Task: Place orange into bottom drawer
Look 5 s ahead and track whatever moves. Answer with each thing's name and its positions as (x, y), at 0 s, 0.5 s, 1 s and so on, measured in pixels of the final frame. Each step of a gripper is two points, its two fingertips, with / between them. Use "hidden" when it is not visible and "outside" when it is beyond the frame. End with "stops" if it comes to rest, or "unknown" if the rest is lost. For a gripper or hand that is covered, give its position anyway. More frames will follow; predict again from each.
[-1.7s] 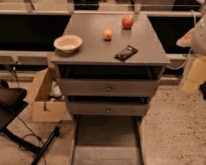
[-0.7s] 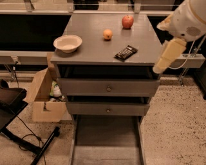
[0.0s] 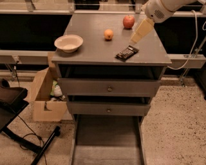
orange: (108, 34) (108, 34) (108, 34) (108, 34) (108, 34) (108, 34) (108, 34) (108, 34) (108, 34) (108, 27) (111, 17)
robot gripper: (132, 43)/(133, 37) (126, 38)/(127, 32) (123, 36)/(125, 30) (113, 38)/(115, 32) (107, 40)/(109, 32) (103, 41)/(105, 33) (98, 42)/(101, 34) (99, 40)/(102, 32) (102, 36)/(103, 32) (103, 29)/(104, 24) (105, 19)/(107, 15)

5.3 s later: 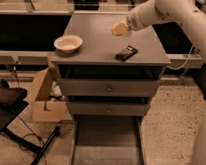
orange: (118, 29) (132, 51) (145, 75) (142, 84) (138, 92) (133, 102) (125, 113) (121, 120) (117, 124) (115, 128) (107, 131)
robot gripper: (113, 32)/(114, 27) (126, 54)/(128, 48) (139, 79)/(141, 72) (136, 87)/(137, 81) (133, 95)/(134, 89) (128, 104)/(129, 99) (121, 115)/(122, 111) (117, 122)/(118, 117) (114, 126)/(115, 122) (111, 129)/(112, 126) (103, 132)/(104, 129)

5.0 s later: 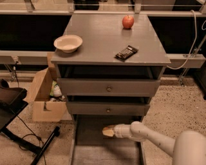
orange: (107, 131) (102, 134) (99, 136) (98, 137) (97, 138) (97, 135) (96, 134) (96, 134) (96, 134) (96, 130) (95, 130)
robot gripper: (103, 132)/(104, 129) (98, 136)/(100, 132) (96, 138)/(97, 134) (94, 139)/(95, 135) (93, 140)/(95, 136) (92, 141)/(95, 134) (91, 141)/(95, 133) (93, 140)/(96, 134) (95, 138)/(97, 135) (94, 139)/(96, 134) (91, 141)/(95, 133)

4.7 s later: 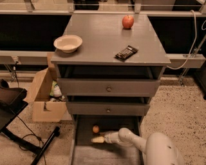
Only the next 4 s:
robot gripper: (92, 141)/(95, 133) (91, 141)/(95, 133) (93, 140)/(96, 133) (95, 139)/(97, 134) (98, 138)/(99, 135) (103, 135)/(103, 133) (107, 132)/(108, 130) (115, 130)/(116, 128) (128, 130)/(129, 128)

